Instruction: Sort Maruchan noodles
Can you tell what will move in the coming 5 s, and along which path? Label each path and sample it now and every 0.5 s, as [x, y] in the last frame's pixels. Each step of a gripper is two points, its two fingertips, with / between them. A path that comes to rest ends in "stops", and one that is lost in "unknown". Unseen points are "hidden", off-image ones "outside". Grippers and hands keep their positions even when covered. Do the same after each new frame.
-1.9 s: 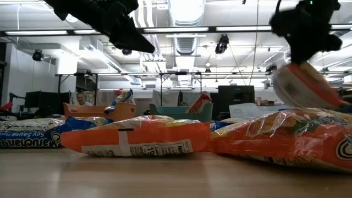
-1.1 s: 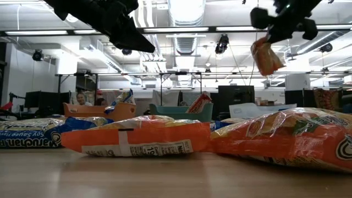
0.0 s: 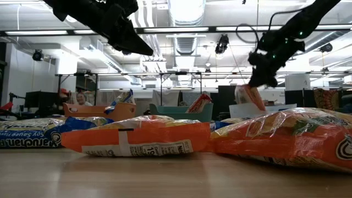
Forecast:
orange noodle packet: [250, 100] [246, 109] stops
robot's left gripper: [151, 54]/[151, 53] [151, 55]/[151, 54] [151, 54]/[151, 53] [151, 54]/[151, 53] [147, 63]/[148, 61] [147, 64]/[148, 62] [149, 59]/[150, 55] [158, 50]/[159, 46] [183, 57]/[185, 52] [178, 65]/[180, 62] [176, 68]/[178, 65]
robot's right gripper: [246, 89]/[246, 89] [243, 101]/[243, 101] [242, 100]/[244, 102] [236, 75]/[242, 82] [239, 55]/[242, 62] [275, 107]/[276, 107] [255, 126]/[255, 126] [254, 109]/[254, 109] [275, 116]/[277, 117] [259, 122]/[263, 127] [220, 119]/[222, 121]

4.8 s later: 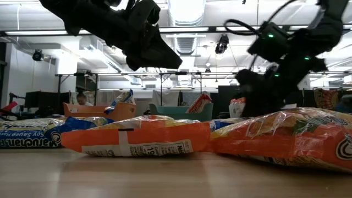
red noodle packet: [228, 125] [228, 125] [228, 125] [228, 125] [228, 125] [227, 125] [220, 125] [216, 121] [213, 115] [207, 102] [200, 85]
robot's left gripper: [178, 65]/[180, 62] [175, 72]/[176, 70] [186, 95]/[189, 94] [201, 109]/[204, 110] [196, 119]/[200, 120] [193, 122]/[196, 123] [189, 126]/[193, 128] [188, 127]/[192, 128] [187, 126]/[191, 127] [177, 100]/[179, 101] [154, 56]/[155, 55]
robot's right gripper: [237, 128]/[240, 131] [233, 103]/[235, 104] [242, 99]/[247, 102] [241, 109]/[253, 116] [236, 112]/[249, 122] [240, 117]/[253, 128] [218, 115]/[229, 129] [213, 116]/[219, 125] [214, 113]/[215, 114] [211, 84]/[211, 84] [204, 60]/[204, 61]

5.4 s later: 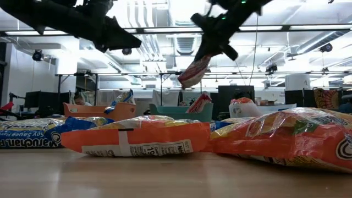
red noodle packet: [194, 72] [179, 94] [172, 105] [174, 109] [178, 110] stops
blue noodle packet: [231, 131] [231, 131] [231, 131] [231, 131] [231, 131] [231, 131] [231, 131] [231, 131] [201, 129] [172, 127] [172, 127]
robot's left gripper: [139, 45]/[140, 43] [137, 43]/[138, 41] [137, 43]/[138, 41] [137, 43]/[138, 41] [137, 42]/[138, 40] [137, 44]/[137, 42] [137, 45]/[137, 42] [137, 45]/[138, 43] [138, 45]/[139, 42] [142, 74]/[143, 70] [150, 95]/[153, 91]
robot's right gripper: [196, 61]/[196, 61] [177, 84]/[177, 84] [169, 99]/[170, 100] [154, 97]/[160, 98] [146, 86]/[152, 88] [169, 75]/[173, 77] [191, 65]/[191, 65] [237, 85]/[237, 85] [187, 96]/[187, 96] [192, 96]/[192, 96] [186, 114]/[186, 114]

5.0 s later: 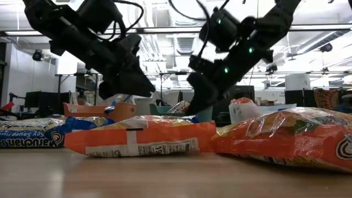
blue noodle packet: [172, 127] [162, 124] [162, 124] [162, 124] [163, 121] [165, 106] [141, 74] [103, 73] [87, 82] [85, 92] [81, 99]
robot's left gripper: [150, 95]/[153, 91] [141, 109]/[149, 101] [140, 117]/[152, 108] [149, 126]/[162, 116] [159, 123]/[164, 120] [161, 102]/[161, 102] [142, 60]/[142, 59] [95, 57]/[95, 57] [80, 77]/[80, 77] [88, 81]/[88, 82] [85, 92]/[85, 93]
robot's right gripper: [186, 114]/[186, 114] [192, 135]/[192, 135] [191, 137]/[191, 137] [189, 136]/[189, 136] [189, 133]/[189, 133] [190, 96]/[190, 96] [198, 49]/[198, 49] [201, 51]/[201, 51] stops

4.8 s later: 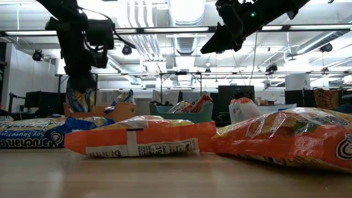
blue noodle packet: [81, 98] [81, 102] [81, 106] stops
robot's left gripper: [83, 91]/[83, 91] [84, 96]/[85, 99] [89, 84]/[92, 88] [123, 60]/[124, 61] [141, 42]/[139, 42] [142, 42]/[140, 42] [141, 42]/[140, 42] [139, 45]/[138, 44] [138, 47]/[136, 46] [142, 42]/[140, 41] [144, 56]/[143, 56]
robot's right gripper: [202, 51]/[202, 51] [202, 51]/[202, 51] [204, 55]/[204, 55] [237, 78]/[237, 78] [324, 75]/[324, 75] outside outside [252, 8]/[252, 8] outside [258, 75]/[258, 75] [223, 18]/[223, 18]

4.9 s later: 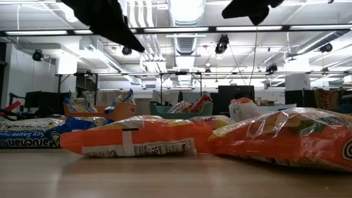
maroon and yellow roast beef noodle packet: [209, 127] [209, 127] [209, 127] [209, 127] [209, 126] [207, 123] [204, 119] [202, 119] [201, 103] stops
robot's left gripper: [143, 50]/[142, 50] [155, 78]/[155, 80] [182, 107]/[182, 108] [188, 112]/[188, 112] [186, 128]/[186, 128] [186, 132]/[186, 132] [186, 133]/[186, 133] [180, 117]/[180, 117] [175, 42]/[175, 41] [177, 55]/[180, 47] [194, 82]/[199, 77]
robot's right gripper: [224, 16]/[224, 16] [237, 67]/[237, 67] [263, 115]/[263, 115] [238, 106]/[248, 114] [228, 111]/[239, 122] [210, 111]/[217, 126] [206, 111]/[210, 121] [207, 110]/[207, 112] [207, 85]/[206, 86] [207, 89]/[207, 89] [208, 90]/[207, 90]

